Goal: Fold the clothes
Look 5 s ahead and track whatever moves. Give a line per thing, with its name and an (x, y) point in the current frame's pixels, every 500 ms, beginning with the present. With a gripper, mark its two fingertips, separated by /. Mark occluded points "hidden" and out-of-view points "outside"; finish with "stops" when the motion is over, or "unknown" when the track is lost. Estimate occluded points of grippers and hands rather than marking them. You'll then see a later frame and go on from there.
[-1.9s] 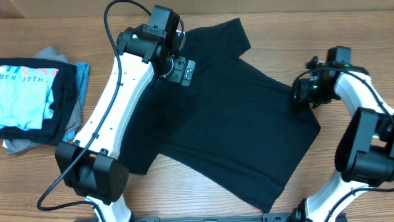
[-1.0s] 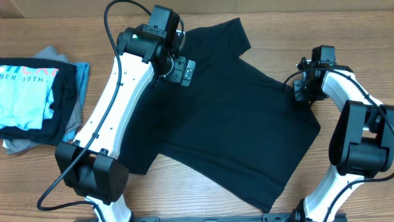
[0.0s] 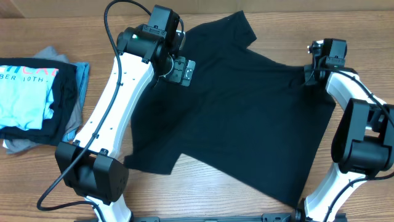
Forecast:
robot's left gripper: (155, 70)/(186, 76) (155, 70)/(186, 76) (155, 70)/(186, 76) (155, 70)/(186, 76) (159, 58)/(189, 63) (178, 33)/(178, 33) (186, 44)/(187, 44) (175, 53)/(175, 53) (173, 64)/(173, 64) (170, 74)/(170, 74) (165, 73)/(168, 73)
robot's right gripper: (321, 71)/(321, 71) (316, 61)/(343, 59) (367, 51)/outside (379, 82)/outside stops

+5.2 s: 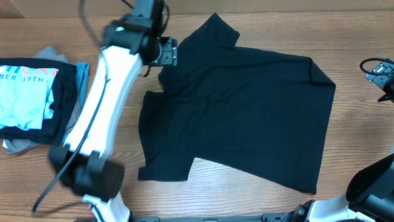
black t-shirt: (233, 107) (233, 107) (233, 107) (233, 107) (234, 109) (234, 110) (234, 110) (234, 110) (233, 110) (229, 109) (219, 109)
robot's left gripper: (147, 58)/(171, 56) (180, 128)/(180, 128) (181, 148)/(181, 148) (182, 147)/(182, 147) (189, 162)/(189, 162) (193, 182)/(193, 182) (188, 96)/(188, 96) (180, 40)/(180, 40) (174, 57)/(176, 58) (162, 57)/(165, 57) (136, 56)/(143, 57)

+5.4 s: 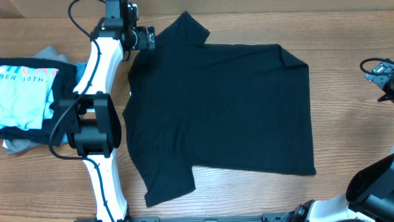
robot's right gripper: (379, 82)/outside (379, 82)/outside (379, 80)/outside (346, 55)/(371, 73) (278, 60)/(278, 60) (286, 57)/(286, 57) (290, 58)/(290, 58) (279, 57)/(279, 57) (282, 62)/(282, 62) (306, 51)/(309, 51) (314, 54)/(319, 54)

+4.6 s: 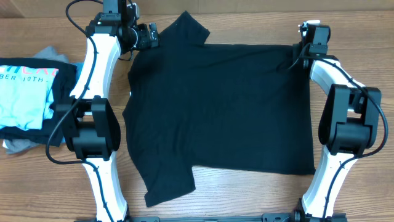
robot's right gripper: (310, 49)/(315, 49) (313, 49)/(314, 49) (298, 50)/(298, 50) (307, 50)/(309, 50) (319, 41)/(335, 46) (341, 75)/(359, 89) (337, 113)/(354, 130) (334, 141)/(361, 171) (298, 165)/(314, 186) (304, 161)/(314, 183) (299, 165)/(306, 185)

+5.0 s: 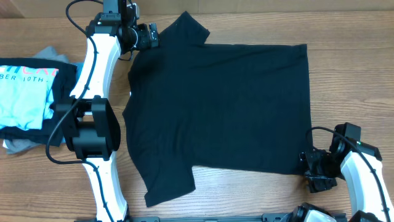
robot's left gripper: (133, 45)/(158, 38) (133, 45)/(158, 38) (133, 45)/(158, 38) (133, 45)/(158, 38) (133, 45)/(158, 38) (133, 45)/(158, 38) (133, 45)/(158, 38) (133, 45)/(158, 38) (133, 45)/(158, 38) (135, 107)/(155, 101) (131, 131)/(163, 129)
robot's right gripper: (299, 165)/(306, 185) (304, 164)/(311, 182) (307, 159)/(314, 176) (305, 165)/(310, 177) (306, 168)/(308, 174) (307, 169)/(307, 170) stops

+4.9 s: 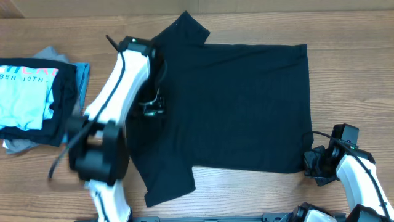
black t-shirt: (212, 107) (212, 107) (212, 107) (212, 107) (212, 107) (212, 107) (212, 107) (212, 107) (212, 106) (213, 100) (213, 97)
robot's left gripper: (138, 129)/(160, 127) (130, 169)/(161, 165) (142, 199)/(164, 193) (144, 199)/(164, 192) (146, 201)/(154, 198) (146, 201)/(153, 199) (143, 201)/(153, 198) (147, 203)/(147, 203) (153, 176)/(153, 176) (133, 155)/(133, 155) (136, 141)/(136, 141)
robot's right gripper: (306, 168)/(306, 168) (306, 168)/(306, 168) (306, 168)/(306, 168) (306, 168)/(306, 168) (306, 168)/(306, 168) (306, 168)/(306, 168) (306, 168)/(306, 168) (306, 168)/(306, 168) (311, 163)/(311, 163) (314, 159)/(314, 159) (312, 148)/(312, 148)

